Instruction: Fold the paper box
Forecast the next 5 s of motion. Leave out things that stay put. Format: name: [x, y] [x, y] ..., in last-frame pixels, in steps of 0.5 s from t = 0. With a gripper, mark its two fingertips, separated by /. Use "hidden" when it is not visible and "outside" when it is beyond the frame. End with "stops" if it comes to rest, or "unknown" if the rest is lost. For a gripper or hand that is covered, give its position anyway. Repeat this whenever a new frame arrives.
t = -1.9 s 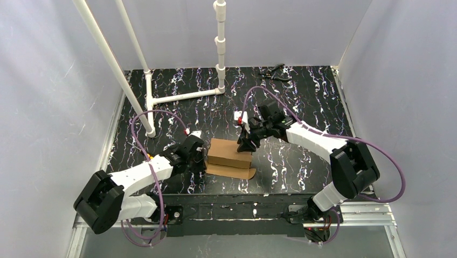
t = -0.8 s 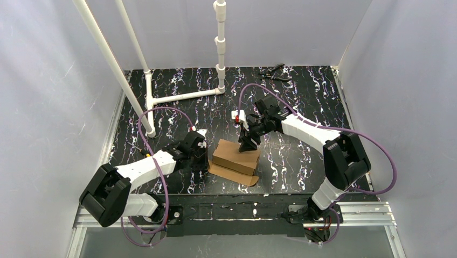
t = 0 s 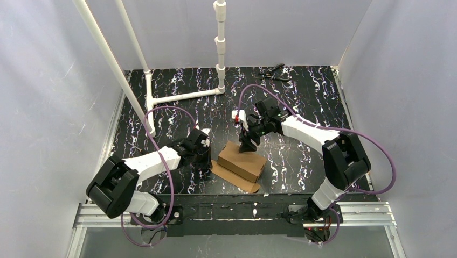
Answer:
robot's left gripper: [211, 166]/[211, 166] [207, 165]/[212, 165] [200, 175]/[208, 173] [204, 171]/[210, 170] [208, 169]/[210, 169] [209, 167]/[211, 167] [212, 167]/[212, 167] [212, 167]/[213, 167] [211, 166]/[212, 166] stops
robot's right gripper: [239, 151]/[239, 141] [238, 149]/[240, 141] [233, 150]/[233, 148] [232, 151]/[233, 151] [232, 151]/[232, 151] [231, 151]/[232, 151] [231, 151]/[231, 151] [230, 151]/[230, 150] [233, 161]/[233, 151] [231, 161]/[236, 145] [229, 155]/[238, 141]

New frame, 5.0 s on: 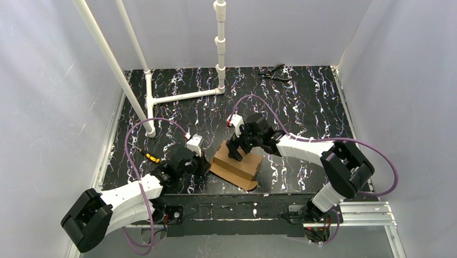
robot's left gripper: [210, 164]/[210, 164] [208, 165]/[209, 165] [207, 166]/[207, 166] [207, 167]/[208, 167] [209, 167]/[209, 167] [208, 166]/[209, 166] [207, 164]/[208, 164] [207, 162]/[207, 162] [206, 159]/[207, 159] [206, 157]/[209, 156] [203, 156]/[206, 155]
robot's right gripper: [229, 155]/[238, 141] [227, 153]/[236, 140] [225, 152]/[235, 141] [225, 152]/[235, 141] [225, 151]/[235, 140] [224, 152]/[234, 140] [223, 151]/[233, 139] [223, 151]/[233, 139] [223, 151]/[233, 139] [226, 152]/[236, 138] [241, 149]/[248, 134]

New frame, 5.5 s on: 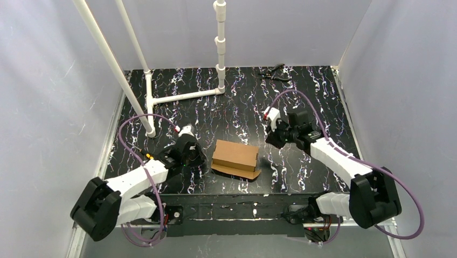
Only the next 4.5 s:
brown cardboard box: [236, 159] [235, 157] [232, 154] [229, 150] stops
robot's left gripper: [205, 157]/[205, 157] [211, 157]/[212, 157] [209, 162]/[210, 162] [207, 161]/[208, 161] [198, 149]/[215, 148] [205, 137]/[221, 139] [203, 138]/[219, 138] [201, 143]/[216, 140] stops
robot's right gripper: [266, 140]/[266, 140] [260, 153]/[260, 153] [247, 141]/[247, 141] [241, 129]/[242, 126] [261, 137]/[270, 129] [255, 146]/[262, 142] [255, 143]/[262, 136] [256, 145]/[262, 139] [255, 143]/[261, 138] [252, 144]/[258, 141]

